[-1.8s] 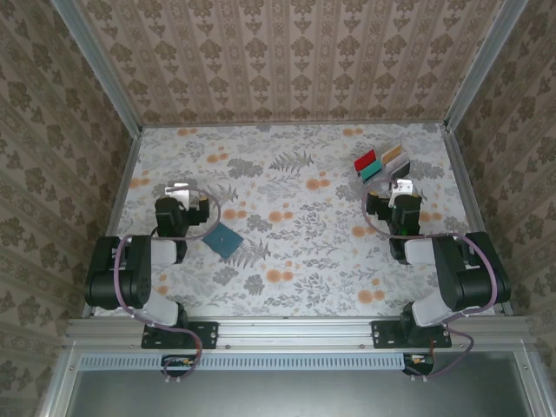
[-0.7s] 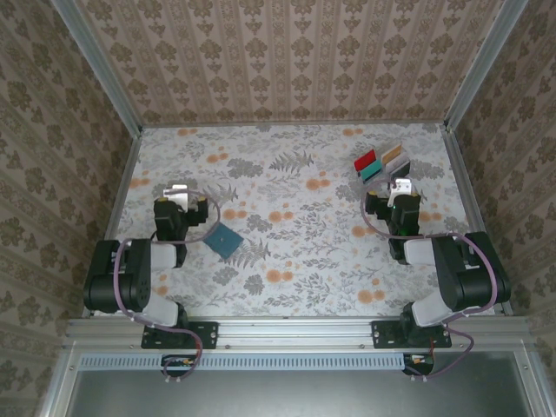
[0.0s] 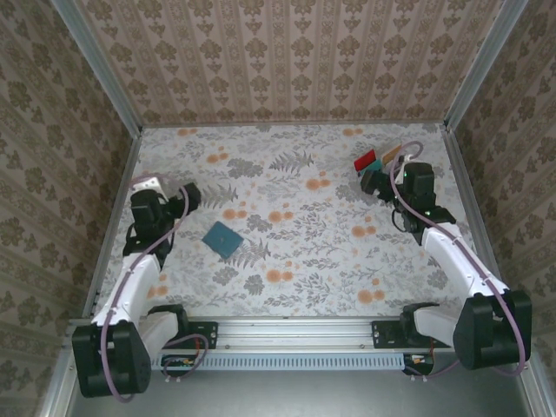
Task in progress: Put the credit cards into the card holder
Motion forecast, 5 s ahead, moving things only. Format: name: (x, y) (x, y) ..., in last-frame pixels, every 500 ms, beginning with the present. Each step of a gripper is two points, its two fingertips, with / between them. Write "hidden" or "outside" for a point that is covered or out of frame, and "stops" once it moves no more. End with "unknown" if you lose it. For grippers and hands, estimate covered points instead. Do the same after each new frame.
teal card holder wallet: (223, 240) (223, 240) (231, 241) (273, 247) (273, 247) (273, 247) (283, 254) (287, 256) (286, 256) (288, 257) (291, 258)
robot's left gripper: (165, 199)/(191, 187) (217, 225)/(244, 219) (227, 241)/(254, 236) (267, 245)/(292, 237) (238, 237)/(261, 224) (218, 247)/(240, 231) (227, 248)/(251, 235) (259, 236)/(279, 230) (269, 248)/(285, 244) (275, 254)/(285, 252) (279, 257)/(281, 256)
robot's right gripper: (368, 176)/(395, 184) (333, 210)/(355, 215) (323, 218)/(346, 223) (322, 224)/(343, 230) (305, 241)/(314, 242) (266, 256)/(275, 256) (292, 258)/(301, 257) (304, 247)/(312, 248) (295, 256)/(299, 256) (297, 253)/(300, 254) (297, 251)/(301, 252)

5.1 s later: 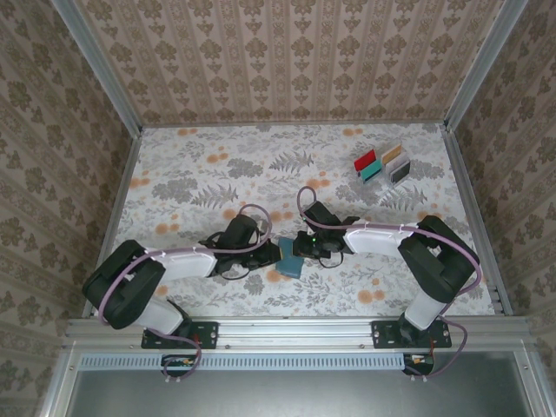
robot's left gripper: (279, 257)/(281, 256) (284, 256)/(285, 256) (280, 260)/(281, 260) (278, 258)/(278, 258) (275, 256)/(276, 256) (275, 260)/(276, 259) (265, 265)/(277, 262) (262, 255)/(280, 252) (262, 240)/(284, 237) (258, 240)/(280, 236) (257, 240)/(279, 236)
robot's right gripper: (296, 251)/(301, 252) (294, 249)/(303, 250) (288, 256)/(299, 255) (292, 253)/(293, 253) (315, 259)/(317, 258) (315, 260)/(322, 259) (331, 225)/(346, 228) (390, 165)/(405, 177) (407, 144)/(418, 161) (403, 134)/(413, 154) (397, 137)/(406, 156)

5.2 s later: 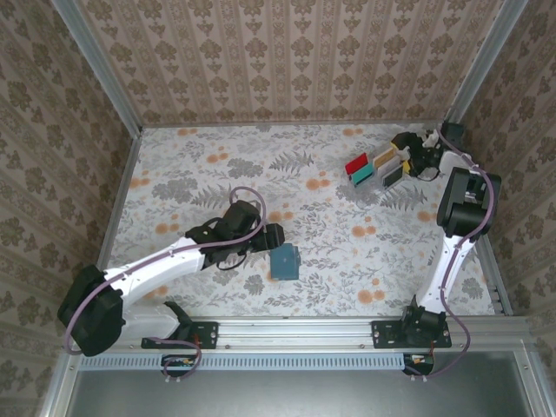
clear acrylic stand with coloured cards: (375, 174) (349, 192) (334, 203) (323, 205) (323, 205) (322, 205) (321, 204) (323, 203) stops
black credit card: (393, 176) (367, 199) (352, 215) (341, 220) (341, 220) (339, 220) (338, 220) (338, 219) (338, 218) (338, 217) (333, 221)
robot's left gripper: (257, 239)/(279, 235) (254, 237)/(277, 233) (255, 238)/(277, 233) (258, 230)/(279, 222) (272, 225)/(288, 217) (283, 228)/(299, 223) (289, 226)/(298, 223) (287, 217)/(290, 217) (289, 207)/(291, 207) (290, 198)/(295, 200) (278, 187)/(292, 190)
robot's right gripper: (390, 144)/(398, 162) (367, 169)/(376, 187) (356, 189)/(366, 207) (345, 198)/(356, 216) (347, 205)/(362, 218) (346, 198)/(361, 210) (342, 197)/(355, 210) (340, 202)/(353, 216) (347, 193)/(363, 208) (354, 173)/(368, 180) (344, 185)/(356, 193)

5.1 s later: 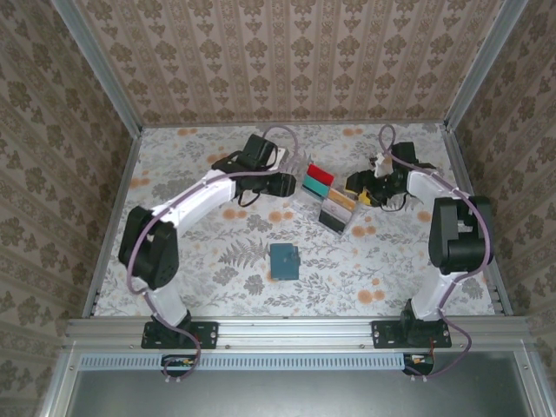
black credit card: (332, 222) (328, 225) (323, 228) stops
robot's left gripper: (276, 184)/(291, 187) (269, 212)/(286, 211) (263, 224)/(281, 220) (259, 235)/(279, 229) (253, 236)/(274, 229) stops
robot's right gripper: (344, 189)/(355, 198) (342, 201)/(353, 210) (332, 204)/(345, 202) (321, 231)/(330, 225) (322, 231)/(331, 224) (325, 229)/(332, 222) (327, 224)/(331, 220) (329, 220)/(330, 219) (324, 225)/(324, 225) stops

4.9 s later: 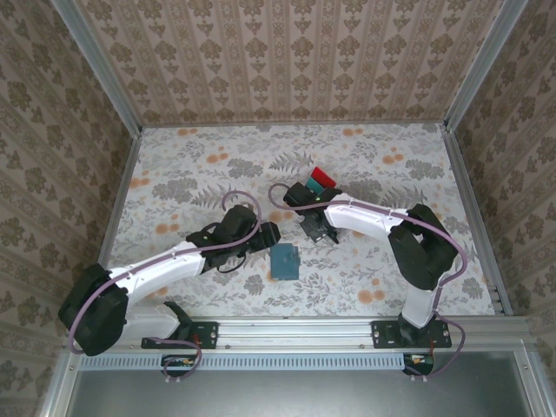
black credit card: (320, 228) (317, 226) (313, 230) (295, 251) (296, 257) (311, 258) (317, 260) (315, 259) stops
robot's left gripper: (253, 240)/(274, 233) (251, 243)/(272, 235) (250, 244)/(271, 236) (247, 249)/(268, 243) (246, 251)/(267, 244) (257, 248)/(281, 245) (267, 250)/(297, 252) (267, 255)/(295, 257) (265, 255)/(291, 257) (263, 252)/(287, 253) (263, 248)/(275, 249)
robot's right gripper: (323, 228)/(326, 226) (325, 222)/(326, 221) (319, 224)/(319, 224) (298, 251)/(298, 251) (294, 252)/(295, 252) (315, 255)/(315, 255) (323, 258)/(323, 258) stops

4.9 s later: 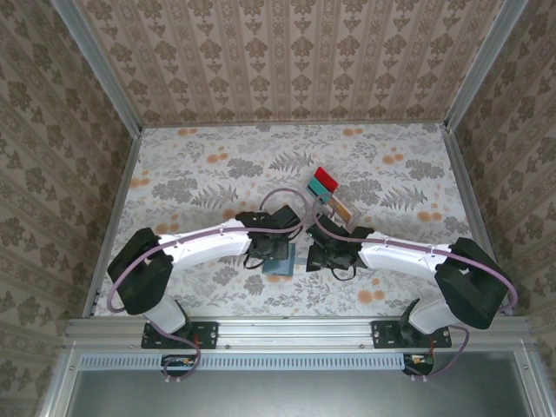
black credit card: (313, 258) (313, 258) (314, 253) (291, 243) (286, 255) (284, 258) (282, 257) stops
robot's left gripper: (264, 250)/(279, 250) (256, 252)/(257, 252) (255, 255)/(256, 255) (262, 254)/(263, 254) (253, 260)/(262, 258) (245, 262)/(259, 258) (244, 262)/(252, 260) (245, 263)/(251, 262) (241, 261)/(255, 258) stops
robot's right gripper: (321, 257)/(321, 258) (321, 256)/(321, 256) (317, 251)/(317, 251) (295, 243)/(295, 243) (289, 254)/(289, 254) (288, 257)/(289, 257) (286, 255)/(286, 255) stops

